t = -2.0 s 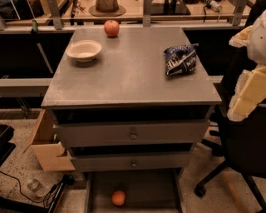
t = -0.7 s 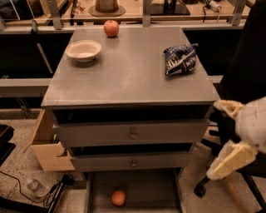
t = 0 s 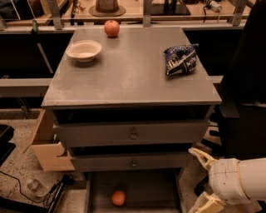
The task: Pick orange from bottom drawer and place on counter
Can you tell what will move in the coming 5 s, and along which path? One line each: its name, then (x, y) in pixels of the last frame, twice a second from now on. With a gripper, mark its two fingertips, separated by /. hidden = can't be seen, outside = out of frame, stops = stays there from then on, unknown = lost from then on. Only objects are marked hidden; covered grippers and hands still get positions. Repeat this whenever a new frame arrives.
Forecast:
white gripper with yellow fingers: (189, 150)/(189, 211) (190, 151)/(189, 211) (193, 158)/(192, 211) (196, 166)/(198, 211) (191, 170)/(195, 211) (184, 172)/(188, 211) (169, 175)/(170, 211) (157, 178)/(158, 211) (150, 179)/(151, 211) (146, 179)/(147, 211) (139, 178)/(140, 211)

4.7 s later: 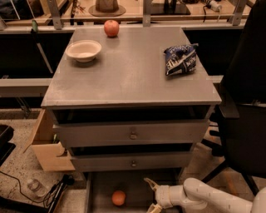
orange: (119, 198) (119, 198) (119, 198) (119, 198) (119, 198) (119, 198) (118, 198) (118, 198) (117, 199) (118, 199) (126, 199)
white gripper with yellow fingers: (144, 179)/(145, 211) (137, 178)/(137, 211) (129, 177)/(129, 211) (123, 177)/(123, 211) (119, 179)/(119, 211) (116, 182)/(116, 211) (113, 187)/(113, 210) (111, 191)/(112, 208) (111, 192)/(111, 208) (111, 192)/(112, 208) (119, 191)/(119, 208)

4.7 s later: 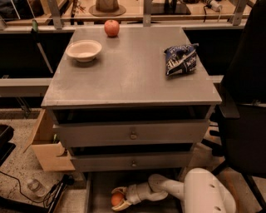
orange: (118, 200) (129, 199) (140, 197) (148, 196) (149, 193) (151, 189) (154, 181) (158, 150) (160, 122) (156, 106) (147, 83)
white gripper with yellow fingers: (112, 193)/(112, 208) (122, 191)/(123, 208) (132, 189)/(134, 207) (140, 187)/(141, 206) (141, 184)/(142, 204) (142, 179)/(143, 200) (145, 169)/(145, 192) (149, 137)/(146, 159) (152, 108)/(145, 130) (150, 92)/(140, 112) (143, 70)/(132, 88)

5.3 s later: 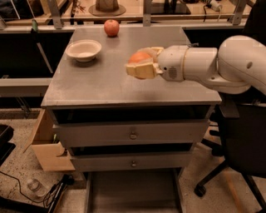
orange: (141, 65) (134, 58) (127, 57) (120, 59) (119, 64) (121, 69) (119, 69) (118, 69) (115, 69) stops
white gripper with yellow fingers: (138, 52)/(126, 69) (131, 46)/(119, 60) (124, 46)/(112, 59) (117, 49)/(105, 61) (117, 54)/(105, 66) (118, 59)/(107, 71) (117, 59)/(105, 71) (118, 58)/(103, 74) (126, 55)/(101, 80) (127, 51)/(103, 76) (130, 40)/(111, 65)

